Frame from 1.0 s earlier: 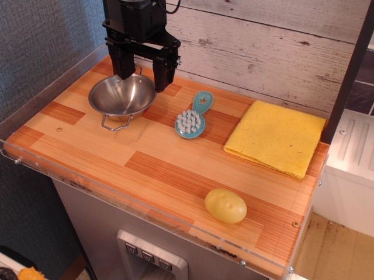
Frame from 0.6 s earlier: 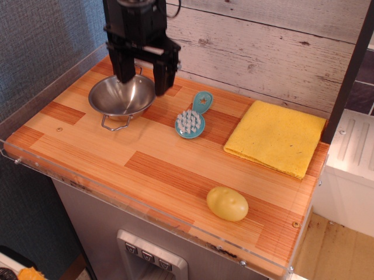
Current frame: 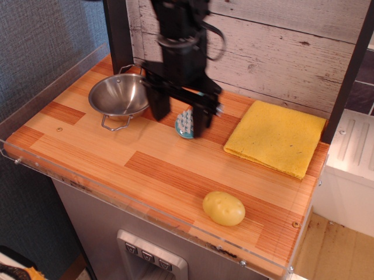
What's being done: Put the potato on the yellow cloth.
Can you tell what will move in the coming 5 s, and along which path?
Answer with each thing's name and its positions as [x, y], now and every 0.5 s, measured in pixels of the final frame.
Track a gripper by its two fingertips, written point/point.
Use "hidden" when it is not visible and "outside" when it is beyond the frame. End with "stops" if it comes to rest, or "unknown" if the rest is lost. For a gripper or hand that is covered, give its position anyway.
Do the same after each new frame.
yellow potato: [224, 208] [226, 205] [226, 208] [228, 208] [223, 199] [227, 174] [250, 132] [266, 127] [268, 138] [276, 147] [274, 147]
black gripper: [160, 120]/[198, 136] [188, 164]/[227, 187] [199, 192]/[242, 219] [201, 204]/[244, 233] [196, 203]/[237, 229] [202, 180]/[241, 203] [226, 139]/[263, 160] [239, 132]/[275, 151] [239, 132]/[278, 153] [208, 116]/[249, 135] [180, 114]/[218, 133]

